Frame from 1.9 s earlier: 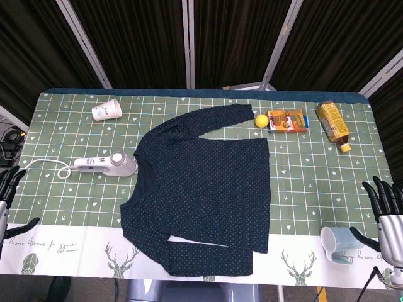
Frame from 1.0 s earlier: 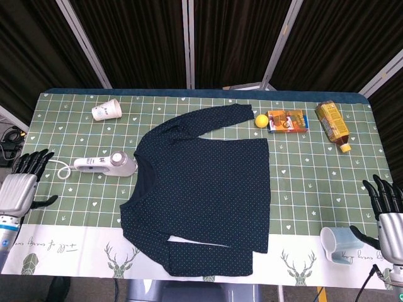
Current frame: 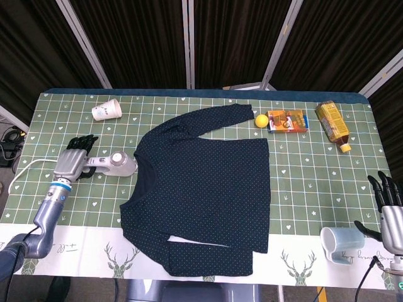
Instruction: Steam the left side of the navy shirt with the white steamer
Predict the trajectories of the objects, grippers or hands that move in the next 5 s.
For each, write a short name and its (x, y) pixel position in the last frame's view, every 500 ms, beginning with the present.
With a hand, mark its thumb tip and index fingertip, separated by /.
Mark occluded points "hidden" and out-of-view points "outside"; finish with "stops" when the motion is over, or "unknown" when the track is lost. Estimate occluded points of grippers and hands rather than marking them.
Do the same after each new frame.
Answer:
white handheld steamer: (108, 165) (108, 165) (108, 163) (106, 162) (118, 163) (145, 175) (158, 177) (162, 181) (167, 189) (175, 202) (176, 209)
left robot hand: (94, 167)/(98, 137) (100, 166)/(103, 133) (102, 165)/(105, 136) (101, 164)/(103, 152) (109, 165)/(112, 153) (134, 176)/(140, 163) (150, 178)/(156, 166) (155, 180)/(160, 170) (159, 188)/(166, 178) (166, 200)/(174, 191) (166, 206)/(175, 197)

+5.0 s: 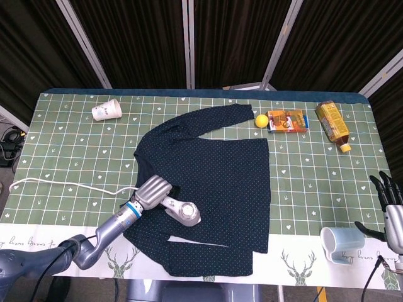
white handheld steamer: (176, 209) (164, 200) (163, 201) (172, 209) (174, 212) (165, 205) (155, 198) (165, 206) (178, 215) (178, 214) (167, 206)
left robot hand: (166, 206)/(175, 197) (157, 198)/(164, 188) (155, 199)/(163, 189) (164, 207)/(172, 198) (165, 210)/(174, 200) (156, 204)/(164, 193) (147, 197)/(154, 186) (156, 204)/(164, 194) (170, 212)/(178, 203) (170, 211)/(178, 202) (159, 203)/(168, 193)

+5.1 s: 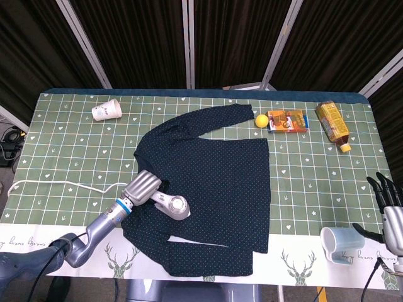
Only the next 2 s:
white handheld steamer: (165, 204) (150, 191) (126, 172) (108, 173) (107, 174)
left robot hand: (157, 201)/(165, 191) (142, 190)/(149, 179) (117, 175)/(121, 162) (101, 178)/(103, 160) (92, 182)/(91, 146)
right robot hand: (353, 223)/(367, 177) (351, 224)/(365, 178) (348, 226)/(361, 179) stops

